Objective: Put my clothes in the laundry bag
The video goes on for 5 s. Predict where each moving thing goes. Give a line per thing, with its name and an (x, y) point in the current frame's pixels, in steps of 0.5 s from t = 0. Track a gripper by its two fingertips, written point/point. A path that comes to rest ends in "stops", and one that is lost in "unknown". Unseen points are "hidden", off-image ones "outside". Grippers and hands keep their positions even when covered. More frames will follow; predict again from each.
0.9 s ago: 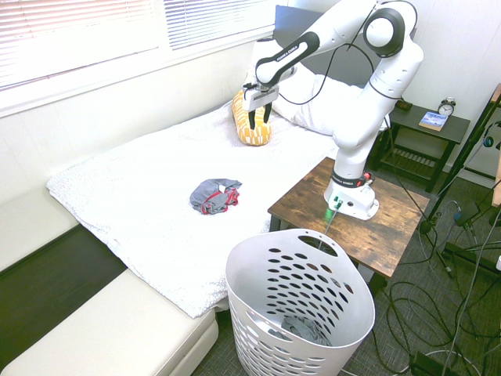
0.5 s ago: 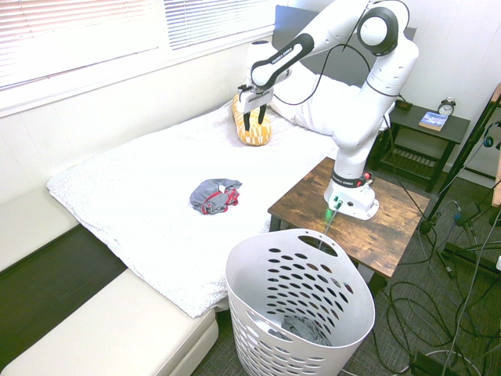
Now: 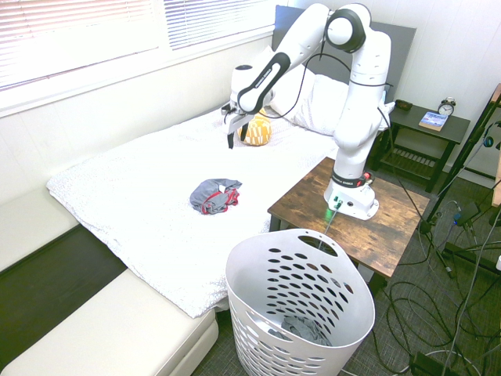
gray shirt with red trim: (214, 196) (214, 196) (214, 196) (214, 196) (214, 196) (214, 195) (215, 193) (215, 182) (223, 162) (241, 162) (279, 189)
robot gripper: (231, 148)/(242, 141) (221, 188)/(230, 180) (220, 200)/(229, 191) (221, 203)/(227, 196) (223, 202)/(225, 200) (223, 194)/(224, 192) (222, 184)/(223, 182) (218, 159)/(220, 156) (226, 119)/(228, 116) (250, 100)/(250, 97) (301, 131)/(299, 127)

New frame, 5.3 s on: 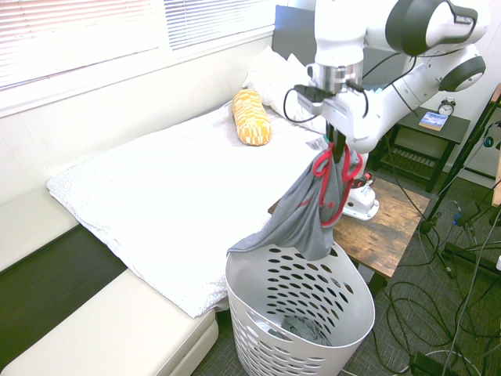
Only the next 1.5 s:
gray shirt with red trim: (308, 208) (305, 233) (301, 261) (294, 316)
robot gripper: (337, 163)/(334, 159) (345, 202)/(343, 198) (352, 235)/(349, 231) (346, 232)/(337, 218)

